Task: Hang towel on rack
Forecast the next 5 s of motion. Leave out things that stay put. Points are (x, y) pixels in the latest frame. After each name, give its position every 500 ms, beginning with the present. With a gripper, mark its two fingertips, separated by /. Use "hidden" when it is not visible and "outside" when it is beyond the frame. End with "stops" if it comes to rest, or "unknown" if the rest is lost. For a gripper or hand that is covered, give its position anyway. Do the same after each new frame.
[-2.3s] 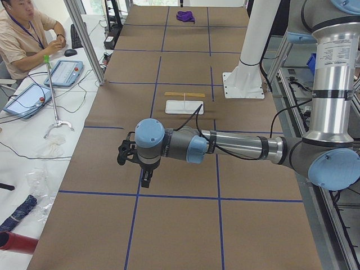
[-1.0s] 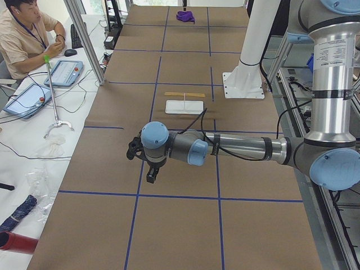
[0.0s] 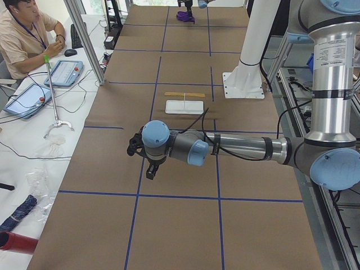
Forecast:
purple towel: (185, 16) (186, 17) (186, 18) (183, 26) (180, 38) (177, 52) (178, 59) (180, 66) (182, 69) (183, 69) (182, 77)
left gripper: (150, 179)/(151, 177) (150, 179)/(151, 177) (149, 177)/(151, 175) (147, 167)/(149, 165) (146, 132)/(148, 131) (147, 91)/(149, 89) (160, 76)/(161, 75) (172, 63)/(173, 61) (177, 58)/(178, 56) (180, 56)/(182, 55) (179, 65)/(180, 64)
right gripper: (190, 17)/(190, 15) (190, 17)/(190, 16) (190, 17)/(190, 16) (182, 13)/(182, 12) (179, 20)/(179, 19) (177, 30)/(177, 29) (180, 39)/(180, 38) (183, 47)/(183, 46) (184, 49)/(184, 48) (184, 49)/(184, 48) (182, 41)/(182, 39)

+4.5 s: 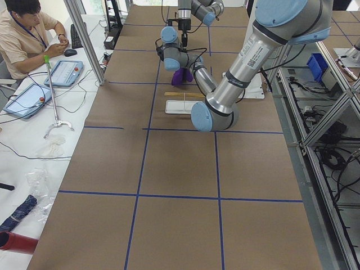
purple towel: (183, 69) (182, 77) (182, 85) (181, 91) (179, 95) (178, 98) stops
left gripper: (181, 56)/(182, 55) (179, 66)/(180, 64) (178, 75)/(179, 74) (176, 85)/(178, 84) (174, 95)/(175, 94) (171, 106)/(173, 104) (167, 121)/(168, 119) (161, 140)/(162, 138) (157, 158)/(158, 156) (153, 176)/(154, 174) (151, 191)/(152, 188)
right gripper: (184, 49)/(184, 48) (182, 40)/(182, 39) (179, 31)/(179, 30) (176, 24)/(177, 23) (175, 23)/(176, 22) (174, 22)/(174, 20) (173, 20)/(173, 19) (172, 19)/(172, 17) outside outside outside

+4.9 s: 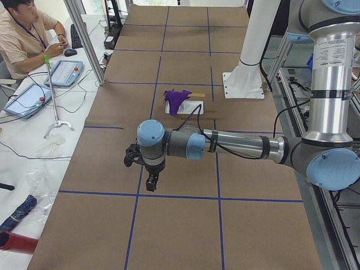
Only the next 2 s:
left gripper: (150, 191)/(151, 188) (153, 191)/(154, 189) (152, 189)/(153, 187) (147, 185)/(148, 183) (142, 181)/(143, 179)

